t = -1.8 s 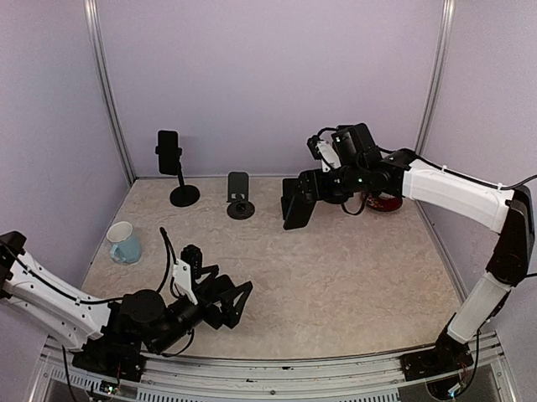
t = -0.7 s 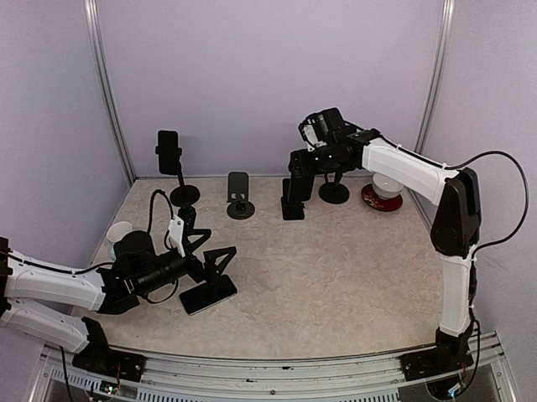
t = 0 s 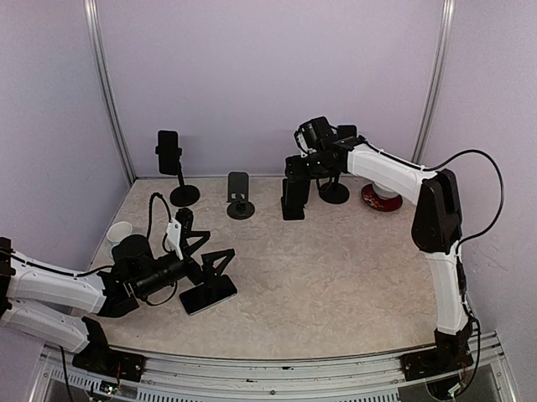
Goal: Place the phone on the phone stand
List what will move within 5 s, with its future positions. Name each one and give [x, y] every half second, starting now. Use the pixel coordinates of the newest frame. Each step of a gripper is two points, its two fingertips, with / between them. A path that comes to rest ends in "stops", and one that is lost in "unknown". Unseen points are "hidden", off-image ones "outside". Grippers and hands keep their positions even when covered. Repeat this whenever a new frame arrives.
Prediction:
robot's right gripper: [289, 173]/[311, 171] [290, 171]/[312, 170] [289, 174]/[311, 173] [289, 173]/[310, 172] [288, 173]/[309, 172] [287, 171]/[308, 171] [287, 172]/[308, 171] [286, 172]/[308, 171] [285, 172]/[307, 171] [283, 171]/[306, 170] [280, 165]/[304, 164]

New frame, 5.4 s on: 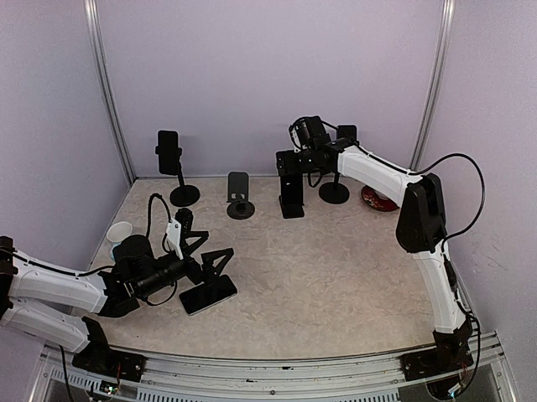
black smartphone with silver edge: [208, 294] [208, 294] [208, 294] [208, 294] [208, 294] [208, 294] [208, 294] [210, 293] [233, 286] [263, 282] [263, 282]
robot's left gripper: [208, 234]/[232, 251] [208, 235]/[232, 252] [214, 238]/[237, 257] [214, 247]/[242, 264] [187, 281]/[217, 276] [176, 306]/[207, 293] [170, 308]/[200, 292] [179, 300]/[208, 285] [205, 280]/[234, 269] [251, 248]/[279, 244] [236, 260]/[265, 253]
robot's right gripper: [279, 166]/[306, 164] [281, 185]/[310, 175] [300, 231]/[327, 217] [304, 239]/[330, 226] [296, 242]/[321, 230] [296, 245]/[321, 233] [295, 249]/[319, 237] [295, 248]/[320, 236] [296, 248]/[321, 236] [296, 250]/[321, 238] [291, 262]/[314, 250]

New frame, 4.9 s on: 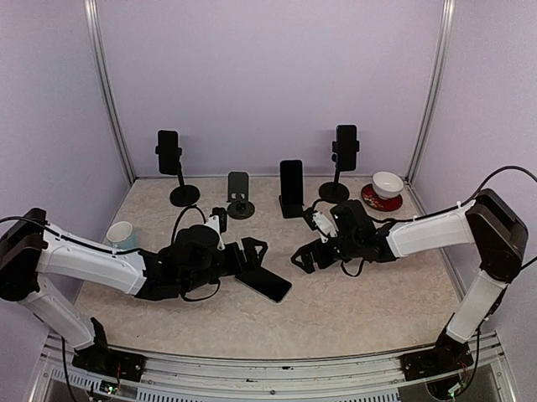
black smartphone with silver edge: [263, 282] [264, 282] [264, 281] [264, 281] [258, 281] [255, 281] [253, 281] [253, 281] [253, 281] [250, 282] [241, 279]
robot's left gripper: [236, 252]/[265, 245] [234, 282]/[263, 276] [241, 285]/[268, 279] [244, 277]/[270, 269] [241, 272]/[267, 264] [226, 266]/[255, 259] [237, 261]/[270, 259] [237, 269]/[270, 271] [237, 268]/[269, 271] [241, 270]/[266, 272] [229, 268]/[254, 270]
robot's right gripper: [292, 260]/[316, 248] [289, 263]/[314, 249] [289, 266]/[315, 250] [283, 275]/[307, 256] [274, 286]/[295, 265] [264, 296]/[282, 274] [290, 264]/[314, 250] [294, 253]/[320, 242] stops

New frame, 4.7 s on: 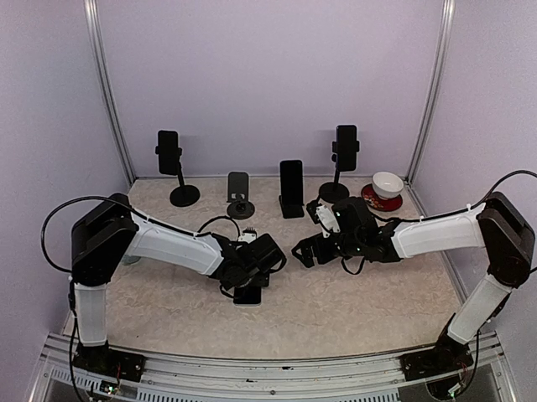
black smartphone with silver edge: [248, 282] [238, 274] [234, 264] [238, 258] [247, 257] [247, 259] [248, 262] stops
robot's left gripper: [236, 270]/[261, 272] [226, 257]/[252, 258] [216, 248]/[241, 245] [227, 247]/[255, 243] [227, 244]/[255, 238] [229, 250]/[258, 244] [226, 251]/[255, 243] [224, 253]/[259, 243] [219, 246]/[251, 227] [214, 253]/[245, 237] [221, 251]/[252, 238]
robot's right gripper: [293, 252]/[319, 241] [292, 253]/[317, 242] [284, 261]/[304, 246] [265, 275]/[276, 254] [261, 281]/[268, 265] [259, 284]/[262, 274] [258, 282]/[259, 279] [259, 281]/[259, 280] [264, 281]/[265, 280] [264, 276]/[265, 275] [266, 281]/[267, 279]

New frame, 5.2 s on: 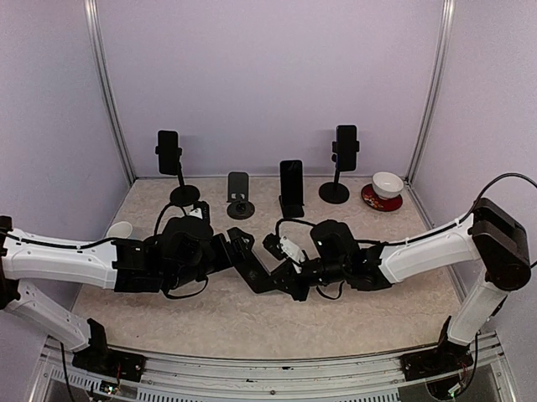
black smartphone with silver edge: [252, 262] [251, 265] [250, 265] [243, 246] [229, 213] [228, 188] [230, 179] [233, 177] stops
robot's left gripper: [221, 251]/[252, 239] [225, 254]/[254, 243] [226, 253]/[249, 244] [222, 234]/[247, 228] [208, 202]/[234, 196] [207, 172]/[233, 169] [218, 165]/[243, 166] [217, 162]/[241, 163] [223, 163]/[246, 164] stops
robot's right gripper: [264, 283]/[265, 281] [263, 285]/[264, 283] [261, 286]/[264, 281] [254, 287]/[271, 261] [270, 264]/[295, 245] [278, 259]/[304, 245] [279, 259]/[305, 245] stops

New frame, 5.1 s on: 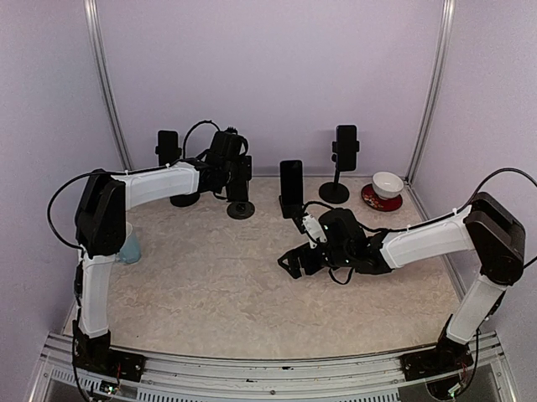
robot's left gripper: [224, 166]/[246, 165] [223, 165]/[247, 164] [223, 166]/[248, 166] [223, 167]/[249, 165] [219, 165]/[251, 162] [210, 187]/[244, 187] [183, 217]/[217, 216] [150, 229]/[183, 226] [128, 230]/[158, 226] [119, 231]/[146, 225] [112, 230]/[138, 224]
robot's right gripper: [280, 262]/[306, 249] [280, 261]/[306, 249] [280, 261]/[306, 249] [280, 261]/[306, 249] [280, 261]/[306, 249] [285, 257]/[312, 245] [304, 239]/[333, 229] [348, 237]/[378, 229] [364, 231]/[395, 224] [385, 233]/[412, 232] [401, 230]/[430, 230]

